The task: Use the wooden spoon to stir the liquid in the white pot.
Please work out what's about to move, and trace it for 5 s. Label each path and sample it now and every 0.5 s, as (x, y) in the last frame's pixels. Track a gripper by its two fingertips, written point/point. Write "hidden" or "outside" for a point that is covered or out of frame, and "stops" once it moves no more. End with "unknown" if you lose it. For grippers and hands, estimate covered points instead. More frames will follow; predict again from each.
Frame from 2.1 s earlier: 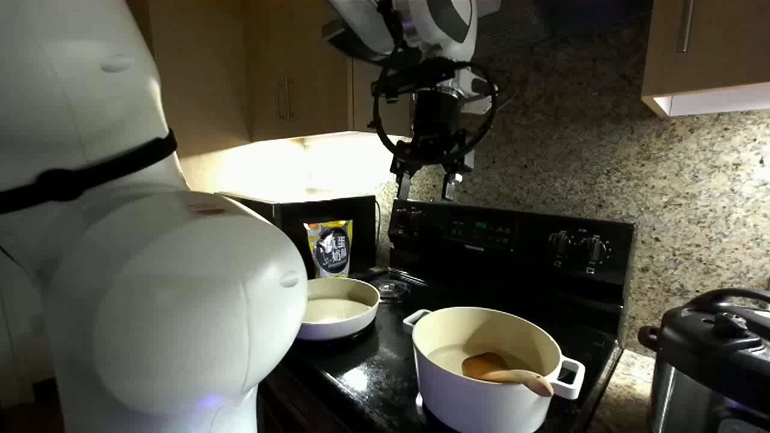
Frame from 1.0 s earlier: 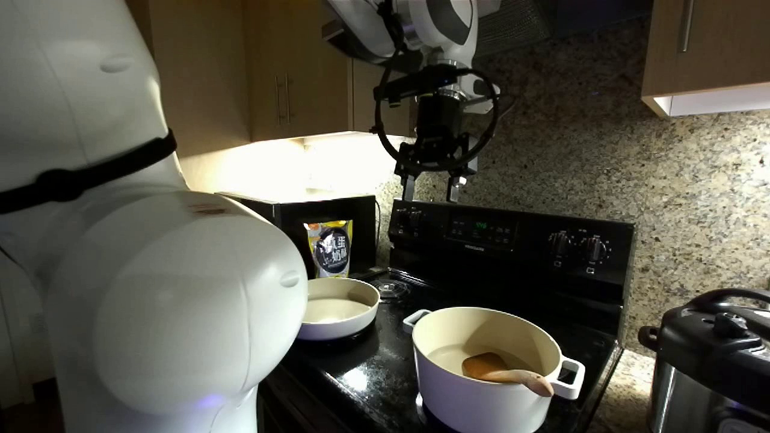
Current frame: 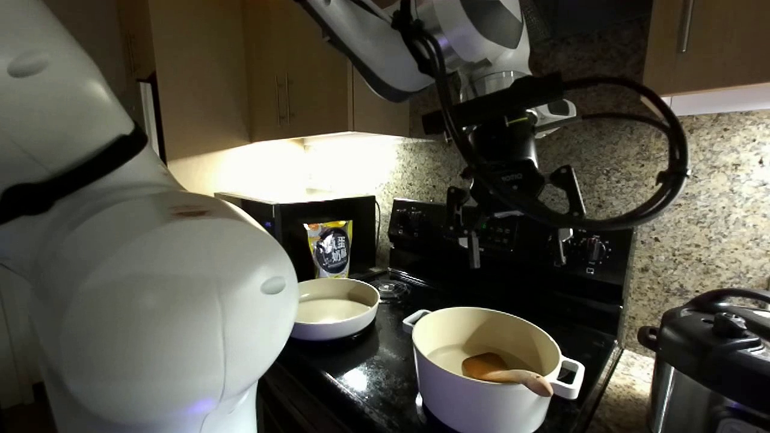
gripper: (558, 263)/(480, 267) (562, 266)/(482, 270) (626, 264)/(532, 274) (687, 276)/(597, 287) (668, 278)/(601, 285) (606, 289)/(538, 286) (595, 309)/(525, 304) (595, 330)/(525, 323) (590, 350)/(521, 340) (587, 361)/(522, 356) (573, 369)/(513, 367)

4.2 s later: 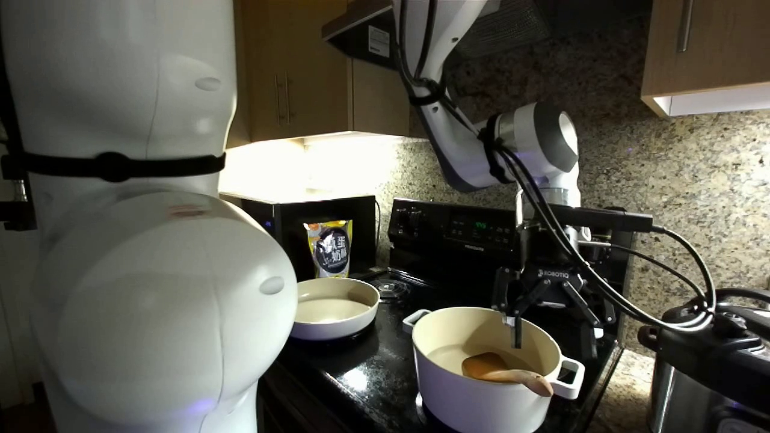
wooden spoon: (507, 374) (507, 374) (507, 374) (507, 374) (507, 374) (508, 374) (512, 371) (520, 362) (512, 345) (499, 332) (506, 327)
gripper: (590, 358)/(521, 349) (581, 362)/(519, 359) (565, 381)/(505, 379) (559, 386)/(497, 383) (565, 377)/(506, 375) (548, 384)/(521, 383) (546, 386)/(529, 386) (558, 373)/(540, 373) (539, 329)/(523, 330) (529, 308)/(515, 308) (536, 304)/(521, 304)

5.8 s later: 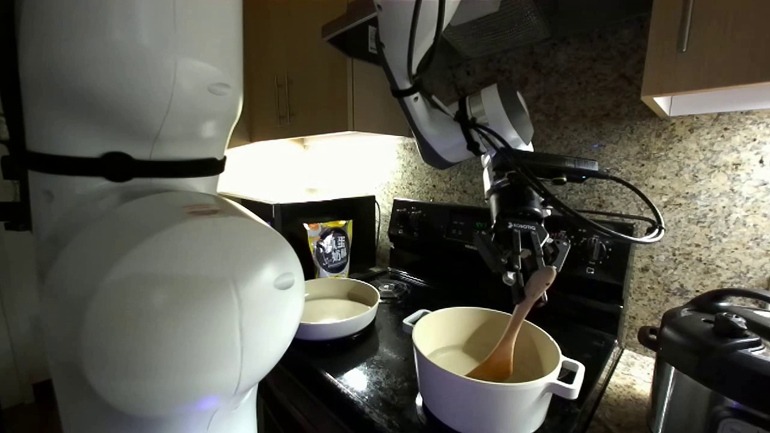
wooden spoon: (510, 333) (484, 325) (486, 322) (505, 326) (483, 330) (477, 321) (489, 324) (491, 332) (481, 326) (490, 324) (494, 327)
gripper: (542, 304)/(524, 302) (513, 294)/(497, 292) (515, 288)/(501, 286) (539, 294)/(522, 292) (514, 305)/(498, 303) (496, 288)/(481, 286) (512, 290)/(496, 288) (516, 302)/(499, 299) (498, 305)/(483, 303) (508, 298)/(492, 296) (521, 306)/(505, 304)

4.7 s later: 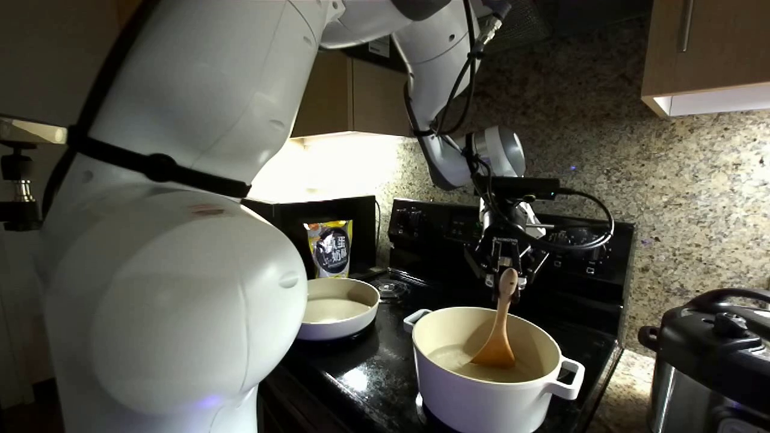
wooden spoon: (498, 326) (491, 328) (484, 330) (485, 323) (501, 329) (495, 324) (487, 318) (484, 314) (499, 323) stops
gripper: (516, 300)/(500, 298) (520, 315)/(503, 312) (504, 311)/(488, 309) (503, 297)/(488, 296) (522, 296)/(505, 295) (517, 291)/(499, 290) (497, 279)/(482, 278) (509, 276)/(494, 276) (527, 288)/(511, 286) (524, 294)/(508, 292) (512, 285)/(497, 283)

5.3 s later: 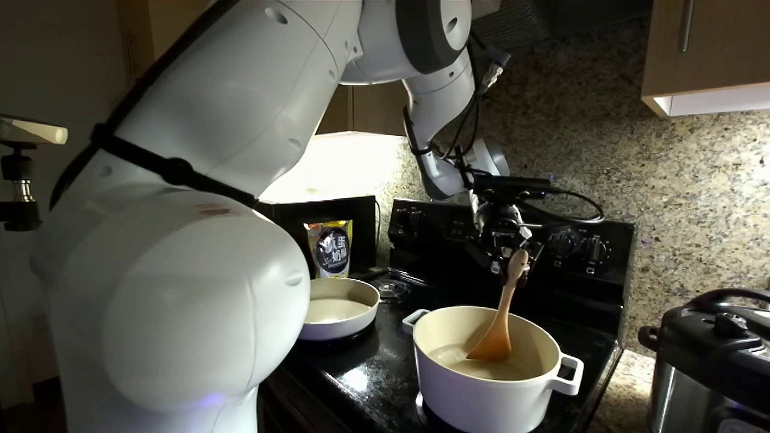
wooden spoon: (499, 315) (511, 321) (491, 319) (479, 316) (490, 320) (491, 321) (470, 312) (488, 313) (485, 313) (480, 312) (487, 311)
gripper: (524, 282)/(509, 281) (542, 286)/(525, 284) (511, 288)/(496, 286) (508, 280)/(493, 278) (542, 282)/(524, 280) (519, 281)/(504, 277) (502, 270)/(488, 267) (514, 273)/(499, 269) (531, 280)/(515, 277) (507, 277)/(492, 274) (509, 271)/(495, 269)

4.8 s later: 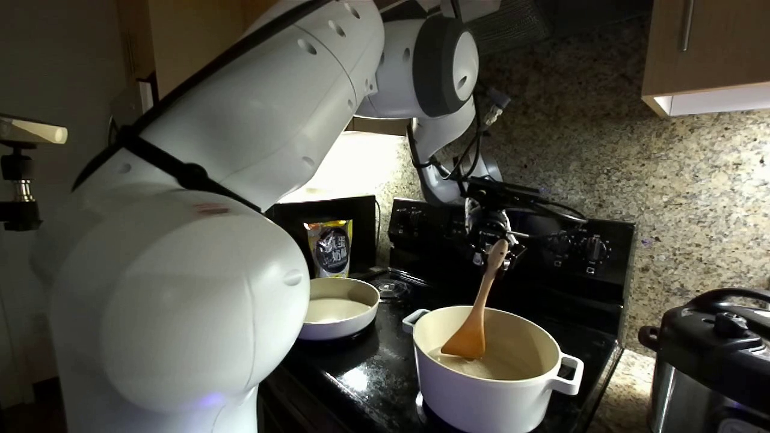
wooden spoon: (475, 310) (503, 313) (507, 320) (498, 314) (490, 309) (506, 315) (497, 319) (484, 313) (498, 313) (493, 318) (478, 312)
gripper: (502, 273)/(487, 270) (528, 272)/(513, 269) (531, 277)/(514, 274) (507, 273)/(492, 271) (506, 268)/(491, 266) (525, 272)/(509, 271) (512, 283)/(497, 281) (497, 278)/(482, 277) (509, 276)/(494, 275) (510, 284)/(494, 283) (490, 279)/(476, 278)

